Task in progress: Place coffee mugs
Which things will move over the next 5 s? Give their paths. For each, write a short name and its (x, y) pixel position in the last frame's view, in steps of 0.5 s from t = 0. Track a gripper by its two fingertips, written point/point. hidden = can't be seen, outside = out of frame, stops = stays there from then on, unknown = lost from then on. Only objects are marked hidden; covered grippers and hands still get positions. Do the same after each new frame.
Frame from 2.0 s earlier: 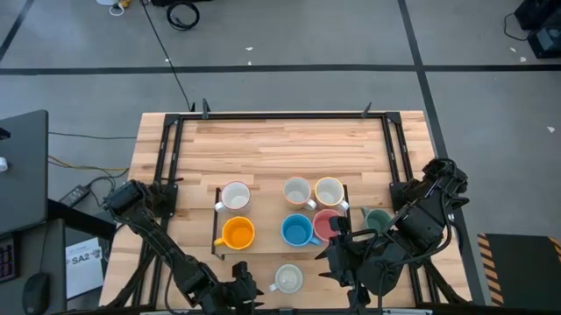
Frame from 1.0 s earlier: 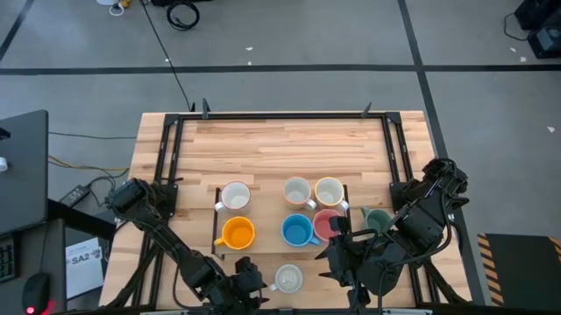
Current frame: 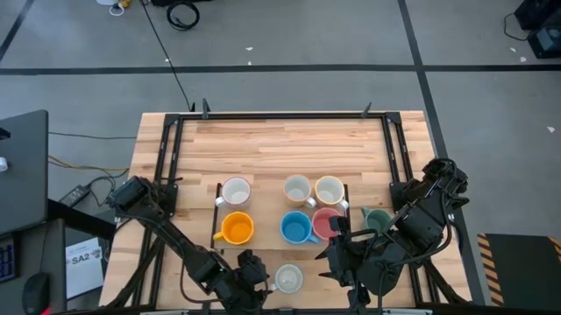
robot's left gripper: (270, 276)/(273, 291) (270, 279)/(274, 294) (272, 281)/(275, 296) (274, 283)/(277, 295) (273, 284)/(275, 292) (272, 285)/(274, 294) (270, 285)/(272, 298) (266, 285)/(268, 299) (279, 297)/(279, 312) (295, 293)/(292, 308) (291, 274)/(289, 290)

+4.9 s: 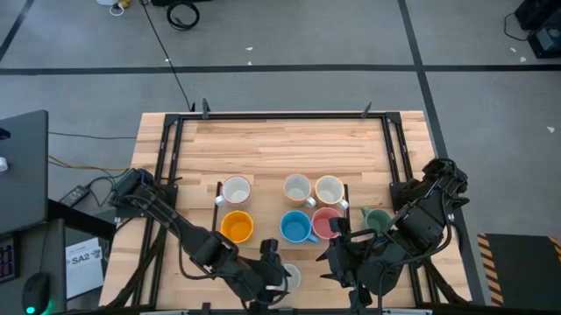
robot's left gripper: (291, 276)/(289, 293) (291, 273)/(289, 289) (286, 260)/(287, 275) (285, 261)/(286, 275) (284, 262)/(285, 276) (282, 262)/(283, 275) (279, 262)/(280, 274) (275, 264)/(276, 274) stops

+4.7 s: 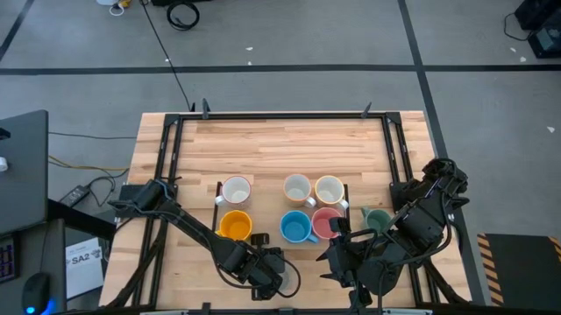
white mug with blue pattern: (276, 277) (276, 276) (275, 275) (275, 275) (274, 275) (273, 274) (268, 276) (271, 277) (276, 278) (272, 257) (262, 214)
robot's left gripper: (272, 262)/(273, 271) (272, 262)/(273, 271) (274, 261)/(275, 270) (274, 261)/(275, 270) (274, 265)/(275, 267) (275, 266)/(275, 268) (274, 269)/(275, 270) (274, 267)/(274, 269) (280, 270)/(280, 271) (268, 243)/(268, 244) (251, 198)/(252, 199)

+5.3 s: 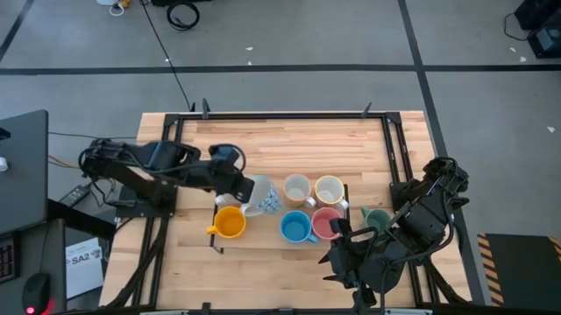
robot's right gripper: (324, 280)/(320, 264) (324, 279)/(320, 264) (324, 279)/(320, 264) (324, 279)/(320, 264) (309, 254)/(305, 240) (287, 219)/(282, 206) (276, 211)/(271, 199) (276, 209)/(269, 197) (288, 211)/(282, 200) (294, 214)/(287, 202) (295, 214)/(287, 202)

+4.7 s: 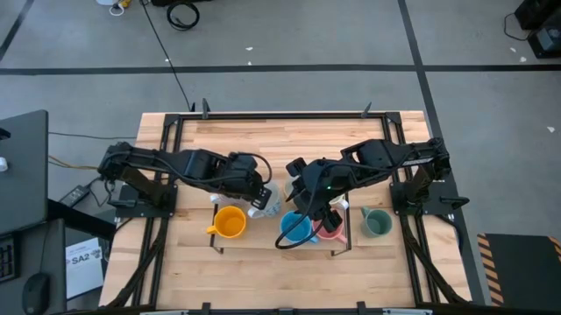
robot's left gripper: (256, 188)/(257, 189) (255, 189)/(257, 190) (255, 188)/(257, 190) (254, 188)/(258, 190) (253, 183)/(260, 186) (254, 173)/(260, 176) (231, 170)/(234, 178) (210, 196)/(211, 205) (212, 201)/(211, 211) stops
robot's right gripper: (294, 214)/(287, 202) (295, 214)/(288, 203) (297, 220)/(289, 208) (297, 221)/(289, 210) (299, 222)/(290, 211) (310, 226)/(302, 214) (334, 232)/(329, 219) (347, 245)/(346, 230) (358, 224)/(360, 211) (382, 209)/(388, 202) (389, 213)/(396, 206)

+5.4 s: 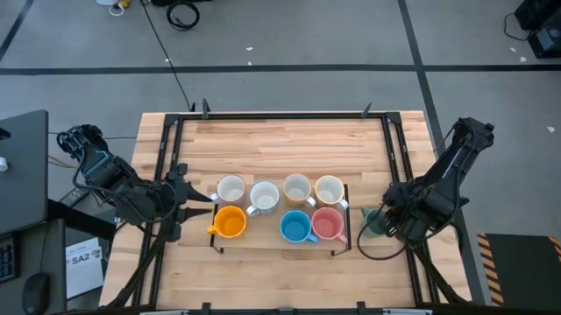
green mug: (376, 222) (377, 223) (377, 225) (377, 237) (376, 248) (370, 263) (361, 280) (345, 304) (316, 303) (314, 300) (313, 296)
robot's right gripper: (388, 216)/(396, 210) (386, 218)/(393, 212) (386, 225)/(393, 219) (386, 227)/(389, 223) (383, 234)/(384, 233) (376, 253)/(377, 252) (368, 269)/(368, 268) (350, 289)/(351, 288) (323, 289)/(324, 287) (312, 279)/(313, 277) (316, 278)/(317, 276)

